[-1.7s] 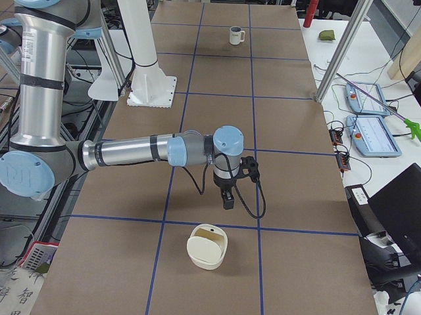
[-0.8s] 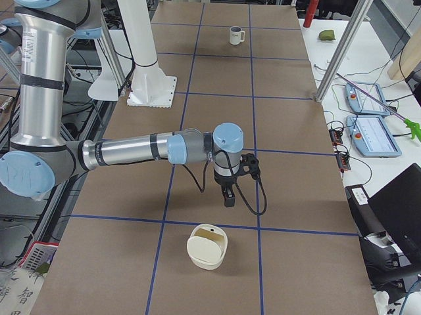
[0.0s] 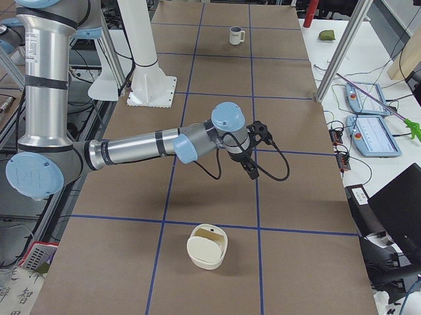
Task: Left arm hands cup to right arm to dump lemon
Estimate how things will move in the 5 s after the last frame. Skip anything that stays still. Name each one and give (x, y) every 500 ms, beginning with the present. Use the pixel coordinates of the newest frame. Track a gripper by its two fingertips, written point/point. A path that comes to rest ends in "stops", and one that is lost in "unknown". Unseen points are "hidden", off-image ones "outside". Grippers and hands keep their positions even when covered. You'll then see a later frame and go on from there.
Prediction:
white mug: (236, 35) (236, 35) (236, 35) (236, 35) (236, 35) (238, 33) (239, 32) (246, 30) (254, 31) (259, 35) (259, 39)
robot's left gripper: outside outside/(242, 2) (241, 13)/(239, 18) (237, 23)/(236, 28) (237, 29)/(236, 32) (236, 31)/(236, 31) (238, 26)/(238, 26) (246, 23)/(246, 23) (254, 24)/(254, 24) (257, 28)/(257, 28) (256, 33)/(256, 33)
robot's right gripper: (240, 157)/(253, 175) (237, 139)/(250, 157) (239, 122)/(249, 139) (239, 123)/(249, 138) (239, 123)/(248, 137) (238, 122)/(248, 137) (243, 110)/(255, 123) (250, 93)/(265, 102) (251, 81)/(264, 86) (253, 67)/(265, 70) (248, 58)/(258, 61)

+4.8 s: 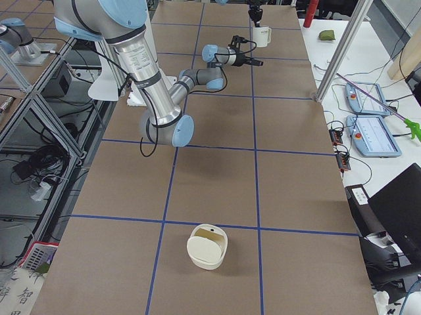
white mug: (261, 37) (257, 42) (254, 48) (251, 51) (250, 53) (248, 54) (247, 56) (247, 56) (247, 55) (249, 57) (252, 69)
robot's left gripper: (257, 31)/(257, 31) (255, 36)/(255, 36) (250, 42)/(250, 42) (247, 46)/(247, 46) (244, 48)/(245, 48) (243, 49)/(243, 49) (242, 50)/(242, 50) (242, 50)/(242, 50) (241, 49)/(243, 49) (248, 32)/(251, 35) (253, 17)/(254, 22)
robot's right gripper: (251, 61)/(262, 64) (244, 57)/(254, 61) (243, 57)/(253, 61) (242, 58)/(252, 61) (242, 58)/(252, 61) (242, 58)/(251, 61) (242, 58)/(252, 61) (242, 58)/(252, 62) (242, 58)/(251, 61) (245, 60)/(254, 65) (251, 66)/(259, 72)

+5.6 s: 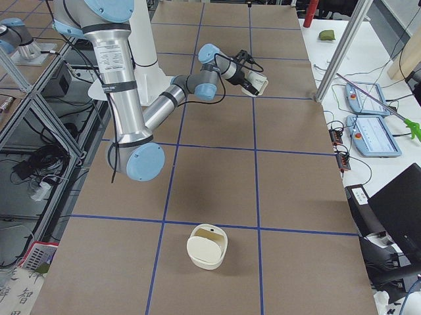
white mug: (255, 84) (243, 115) (230, 146) (218, 172) (207, 191) (209, 193) (210, 196) (206, 200) (202, 204) (200, 204) (198, 202)
lemon slice: hidden hidden hidden (216, 173) (205, 191) hidden hidden hidden (202, 231) hidden hidden
robot's right gripper: (249, 86)/(257, 94) (235, 104)/(241, 116) (224, 140)/(229, 157) (214, 167)/(215, 188) (207, 176)/(205, 196) (211, 179)/(207, 193) (215, 185)/(210, 192) (213, 192)/(209, 192) (207, 199)/(203, 193) (205, 200)/(202, 192) (204, 196)/(200, 190)

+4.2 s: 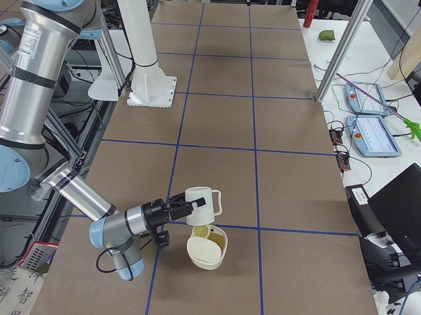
white mug: (201, 206) (199, 203) (198, 201) (196, 198) (198, 201) (200, 204) (205, 204) (233, 177) (258, 147) (278, 114) (278, 96)
robot's right gripper: (206, 200)/(203, 193) (205, 200)/(201, 191) (202, 192)/(199, 191) (198, 184)/(197, 193) (197, 183)/(198, 201) (197, 191)/(200, 214) (204, 200)/(209, 221) (227, 179)/(234, 199) (261, 140)/(270, 157) (275, 109)/(285, 122) (267, 90)/(275, 100)

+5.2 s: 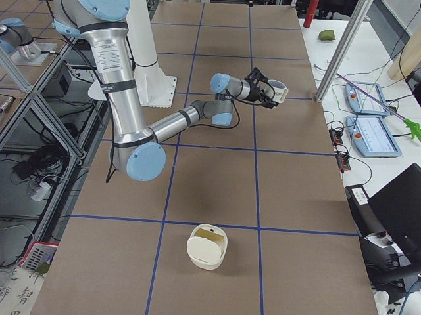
white mug: (276, 92) (271, 85) (266, 78) (261, 71) (260, 70) (259, 68) stops
robot's left gripper: (254, 8)/(254, 13) (259, 21)/(261, 25) (264, 36)/(269, 38) (264, 43)/(269, 45) (259, 51)/(263, 53) (256, 56)/(259, 58) stops
robot's right gripper: (264, 84)/(271, 92) (263, 77)/(269, 83) (261, 73)/(266, 78) (259, 74)/(264, 79) (258, 73)/(263, 76) (256, 70)/(262, 74) (256, 69)/(261, 73) stops

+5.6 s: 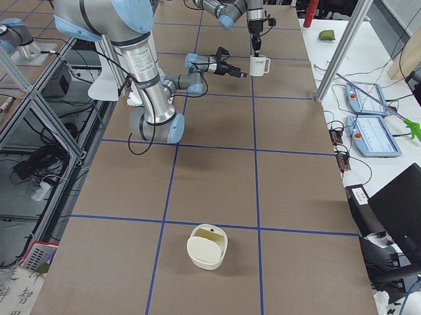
white mug: (259, 66) (259, 65) (260, 65) (262, 64) (263, 62) (258, 54) (253, 46) (246, 39) (238, 35) (234, 34) (235, 36)
robot's left gripper: (256, 60)/(256, 60) (256, 59)/(256, 59) (257, 59)/(257, 59) (259, 58)/(259, 59) (261, 54)/(262, 54) (262, 43)/(262, 43) (254, 36)/(254, 36) (246, 33)/(246, 33) (235, 27)/(235, 28) (234, 28)/(234, 28) (234, 33)/(234, 33)
robot's right gripper: (241, 71)/(247, 76) (237, 66)/(243, 73) (244, 68)/(252, 75) (260, 80)/(269, 88) (268, 98)/(277, 109) (277, 108)/(282, 123) (278, 124)/(284, 141) (276, 150)/(287, 168) (273, 157)/(283, 175) (272, 158)/(282, 177) (271, 159)/(281, 178)

